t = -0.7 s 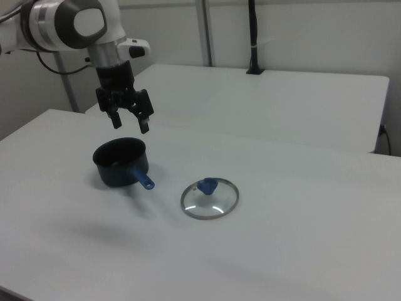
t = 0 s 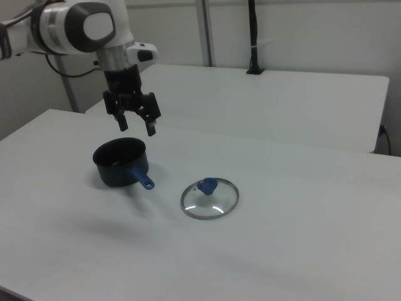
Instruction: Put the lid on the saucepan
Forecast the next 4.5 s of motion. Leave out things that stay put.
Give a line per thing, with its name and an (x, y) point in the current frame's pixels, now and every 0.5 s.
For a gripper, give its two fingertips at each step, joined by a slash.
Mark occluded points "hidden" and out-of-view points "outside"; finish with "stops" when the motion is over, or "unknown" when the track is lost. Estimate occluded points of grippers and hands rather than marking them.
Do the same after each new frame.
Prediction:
glass lid with blue knob: (210, 198) (210, 198) (210, 198) (210, 198) (207, 193) (183, 175) (151, 152) (129, 141) (122, 145) (115, 149)
robot gripper: (124, 130)/(152, 135) (150, 148)/(174, 153) (176, 166)/(196, 172) (202, 184)/(218, 191) (201, 181)/(216, 187) (178, 163)/(191, 170) (145, 139)/(157, 145) (124, 128)/(135, 134) (116, 132)/(127, 137) (109, 135)/(120, 140)

